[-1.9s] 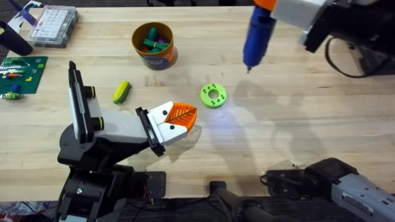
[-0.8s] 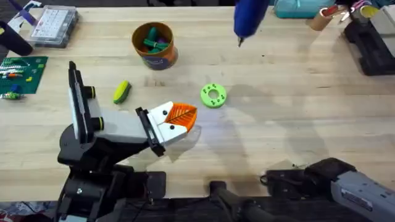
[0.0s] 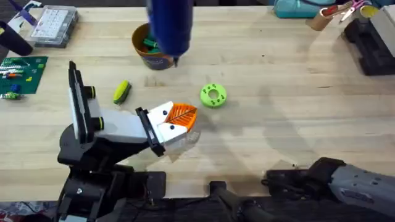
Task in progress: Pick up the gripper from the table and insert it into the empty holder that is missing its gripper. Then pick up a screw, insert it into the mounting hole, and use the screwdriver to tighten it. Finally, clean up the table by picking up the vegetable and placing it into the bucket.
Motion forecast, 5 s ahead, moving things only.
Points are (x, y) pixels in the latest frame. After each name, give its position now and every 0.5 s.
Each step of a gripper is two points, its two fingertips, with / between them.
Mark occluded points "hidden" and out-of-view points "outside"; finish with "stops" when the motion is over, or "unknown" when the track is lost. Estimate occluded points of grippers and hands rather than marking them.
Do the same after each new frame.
blue electric screwdriver: (171, 15) (151, 17) (137, 23) (131, 32) (134, 43) (131, 45) (130, 47) (130, 51) (131, 53) (129, 46) (124, 34)
robot's right gripper: outside outside outside (97, 11)/(97, 9) (108, 39)/(108, 37) (109, 44)/(109, 43) (111, 46)/(111, 45) (115, 54)/(114, 52) (115, 54)/(115, 53) (118, 55)/(118, 54) (110, 38)/(110, 36)

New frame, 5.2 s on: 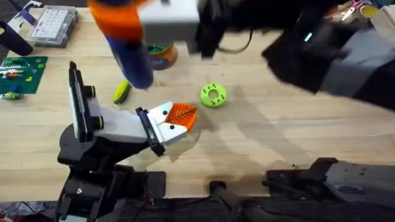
blue electric screwdriver: (122, 30) (125, 22) (201, 14) (225, 26) (239, 38) stops
robot's right gripper: outside outside outside (216, 20)/(216, 19) (230, 37)/(230, 36) (232, 41)/(232, 33) (232, 46)/(234, 20) stops

